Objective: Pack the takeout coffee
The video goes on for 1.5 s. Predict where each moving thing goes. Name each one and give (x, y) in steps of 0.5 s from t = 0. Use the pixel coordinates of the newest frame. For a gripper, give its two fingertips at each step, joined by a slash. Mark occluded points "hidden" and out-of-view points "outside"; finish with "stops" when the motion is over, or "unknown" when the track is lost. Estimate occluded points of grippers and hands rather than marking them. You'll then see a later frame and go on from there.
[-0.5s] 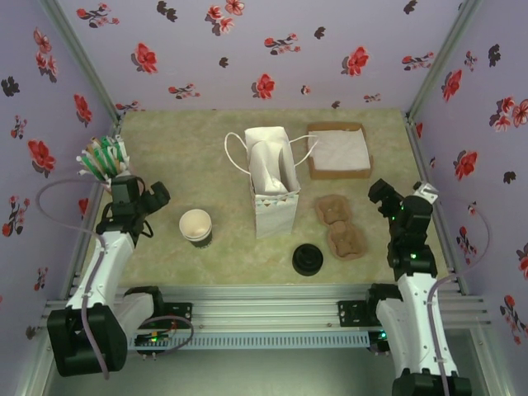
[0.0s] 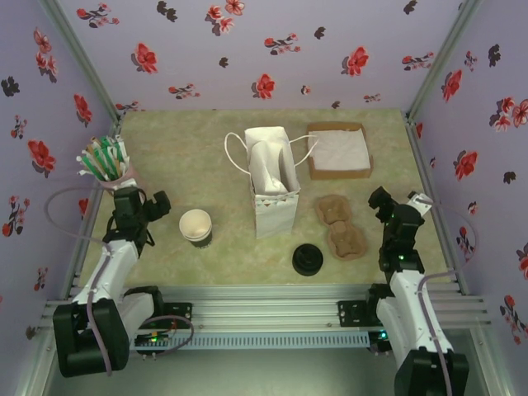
robot's left gripper: (131, 208)/(159, 197) (144, 204)/(171, 199) (144, 195)/(171, 191) (144, 185)/(172, 182)
robot's right gripper: (385, 190)/(409, 208) (381, 194)/(405, 211) (361, 186)/(389, 194) (357, 180)/(385, 187)

